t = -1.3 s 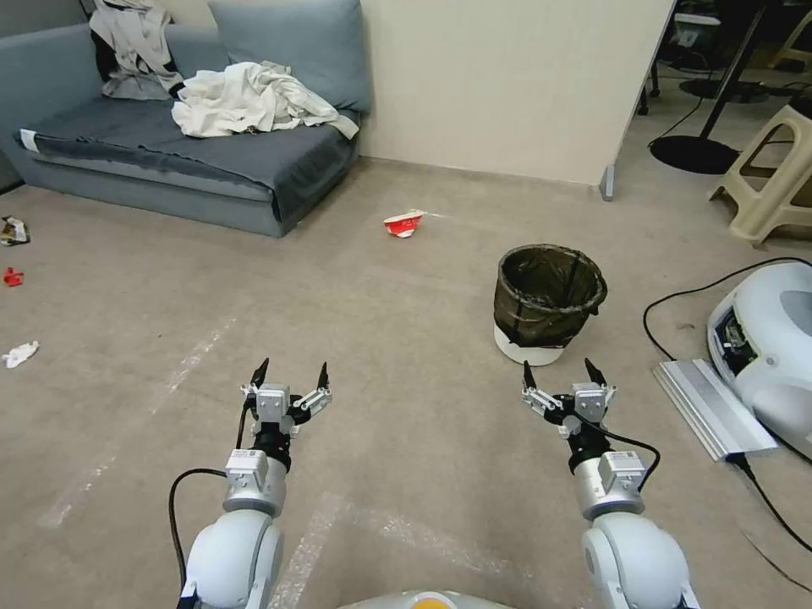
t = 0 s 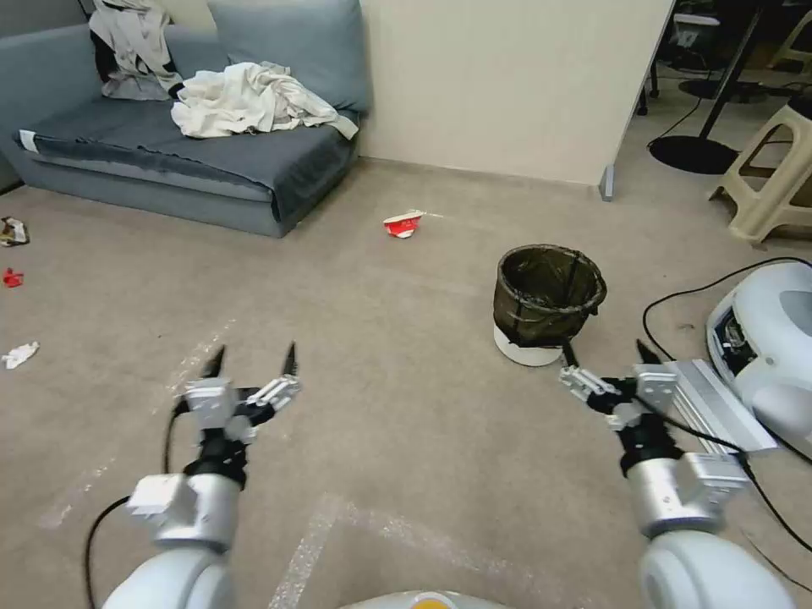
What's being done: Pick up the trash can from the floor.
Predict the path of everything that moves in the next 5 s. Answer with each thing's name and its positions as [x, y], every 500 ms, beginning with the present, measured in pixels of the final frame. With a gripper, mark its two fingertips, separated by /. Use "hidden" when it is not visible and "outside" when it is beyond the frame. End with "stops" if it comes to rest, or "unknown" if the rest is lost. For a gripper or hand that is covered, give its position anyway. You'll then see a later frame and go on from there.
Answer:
trash can with black liner: [547, 304] [523, 300] [500, 296] [476, 293] [454, 291] [431, 290] [427, 299] [428, 317] [429, 340] [432, 364] [434, 389]
robot's right gripper: [638, 336]/[565, 332] [660, 320]/[582, 314] stops

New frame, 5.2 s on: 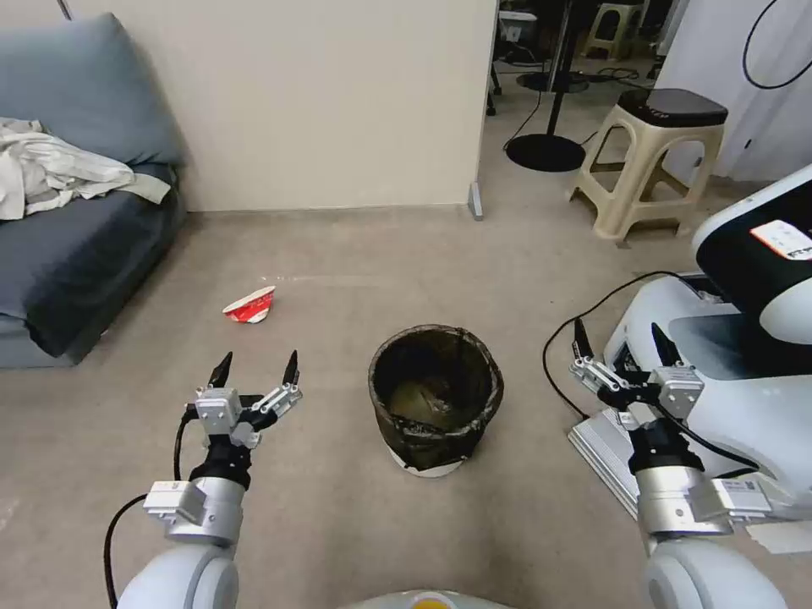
robot's left gripper: [233, 353]/[298, 351] [255, 339]/[314, 338] [314, 356]/[362, 355] [352, 359]/[398, 358] [367, 362]/[412, 360] [361, 358]/[407, 359] [356, 370]/[403, 371] [361, 380]/[398, 380] [373, 384]/[386, 384] [378, 383]/[379, 383] [371, 371]/[371, 371]
robot's right gripper: [656, 319]/[579, 315] [670, 324]/[591, 317] [677, 324]/[596, 317] [678, 329]/[599, 321] [685, 330]/[605, 321] [689, 332]/[607, 322] stops

